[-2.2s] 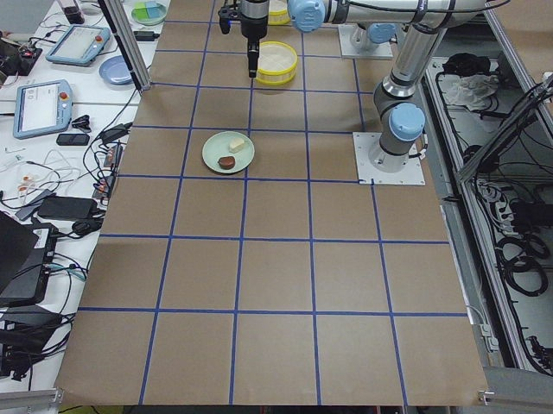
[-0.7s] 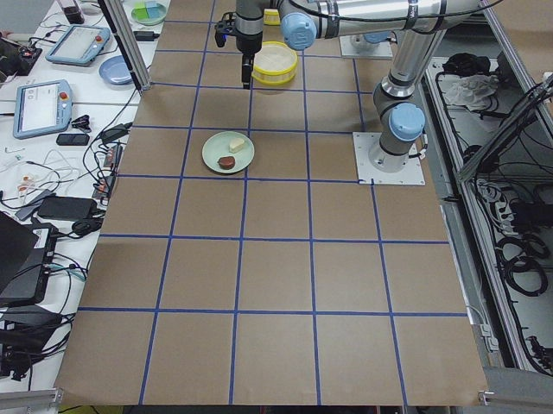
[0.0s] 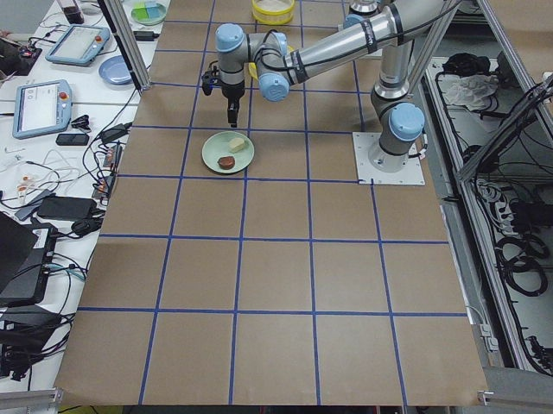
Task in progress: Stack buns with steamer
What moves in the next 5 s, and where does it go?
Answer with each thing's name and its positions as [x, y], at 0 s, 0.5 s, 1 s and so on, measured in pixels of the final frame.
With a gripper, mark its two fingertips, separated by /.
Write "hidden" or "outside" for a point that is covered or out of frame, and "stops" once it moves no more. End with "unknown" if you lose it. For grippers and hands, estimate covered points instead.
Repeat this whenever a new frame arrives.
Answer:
pale yellow bun: [237, 144] [237, 144] [235, 142] [232, 137] [229, 134] hidden hidden hidden hidden hidden hidden
yellow steamer tier: [273, 9] [273, 9] [275, 7] [277, 4] [279, 2] [281, 2] [282, 2] [283, 2] [282, 5] [282, 9] [280, 16]
left gripper: [233, 128]/[234, 122] [227, 142]/[229, 136] [224, 146]/[226, 140] [223, 142]/[225, 136] [223, 136]/[225, 130] [235, 111]/[237, 105] [247, 86]/[248, 80] [258, 60]/[260, 55] [251, 69]/[253, 64] [244, 77]/[245, 72] [235, 91]/[237, 86]

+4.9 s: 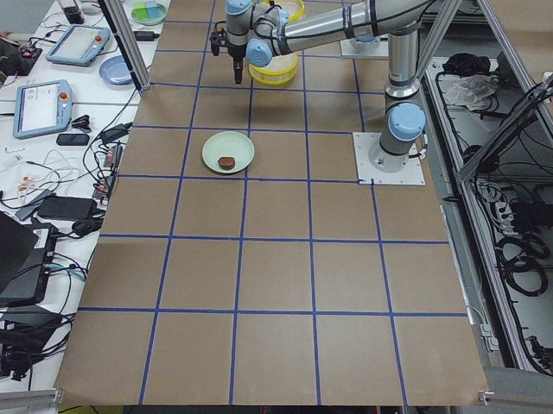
brown bun: [226, 162] [226, 162] [226, 162] [226, 162] [226, 161] [223, 150] [221, 139] [227, 104] [242, 69] [260, 59] [274, 52]
yellow steamer tier: [281, 11] [277, 34] [275, 44] [274, 48] stops
left gripper: [238, 84]/[239, 78] [223, 118]/[225, 114] [223, 145]/[220, 139] [221, 158]/[221, 151] [219, 166]/[224, 158] [219, 154]/[222, 147] [218, 142]/[220, 136] [227, 106]/[229, 100] [244, 70]/[245, 65] [262, 60]/[263, 55] [274, 53]/[276, 48]
right gripper: outside [270, 24]/[270, 20] [268, 31]/[268, 27] [267, 34]/[267, 30] [265, 36]/[265, 31] [264, 27]/[264, 23] [262, 19]/[262, 14] outside outside outside outside

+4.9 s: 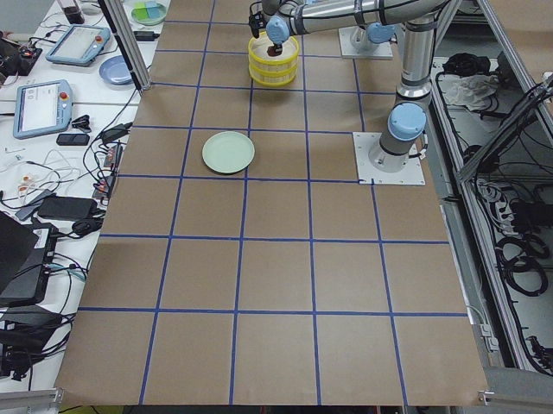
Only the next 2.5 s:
left gripper: [276, 52]/[277, 47] [268, 57]/[270, 51] [260, 63]/[261, 57] [251, 73]/[252, 67] [247, 78]/[247, 72] [252, 73]/[253, 68]

